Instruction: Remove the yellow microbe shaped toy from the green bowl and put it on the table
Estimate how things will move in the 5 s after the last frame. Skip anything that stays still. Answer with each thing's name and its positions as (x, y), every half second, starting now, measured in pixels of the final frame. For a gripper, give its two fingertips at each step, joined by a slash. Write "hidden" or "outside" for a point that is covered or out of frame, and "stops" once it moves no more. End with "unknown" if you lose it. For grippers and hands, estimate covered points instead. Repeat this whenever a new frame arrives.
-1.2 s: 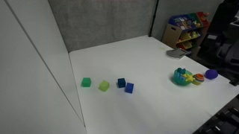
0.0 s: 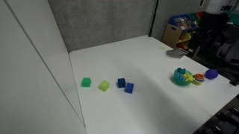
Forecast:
gripper: (203, 50)/(191, 56) (203, 61)/(191, 66) (202, 70)/(191, 74) (203, 74)/(192, 78) (198, 73)/(189, 77) (193, 77)/(188, 79) (190, 77)/(190, 77) (192, 74)/(188, 76) (192, 73)/(188, 76) (192, 74)/(189, 76) (194, 72)/(187, 78)

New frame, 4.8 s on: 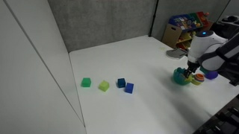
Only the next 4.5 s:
yellow microbe toy: (189, 78) (189, 78) (187, 77) (186, 77) (184, 74) (183, 77) (182, 86) (182, 96) (181, 101) (181, 100)
gripper: (194, 73)/(188, 77) (193, 74)/(187, 79) (191, 75)/(189, 77) (190, 75)/(189, 76) (189, 71)/(188, 72) (187, 74)/(186, 75) (186, 87)/(185, 88) (185, 96)/(184, 98) (186, 95)/(182, 99) (191, 84)/(182, 91)

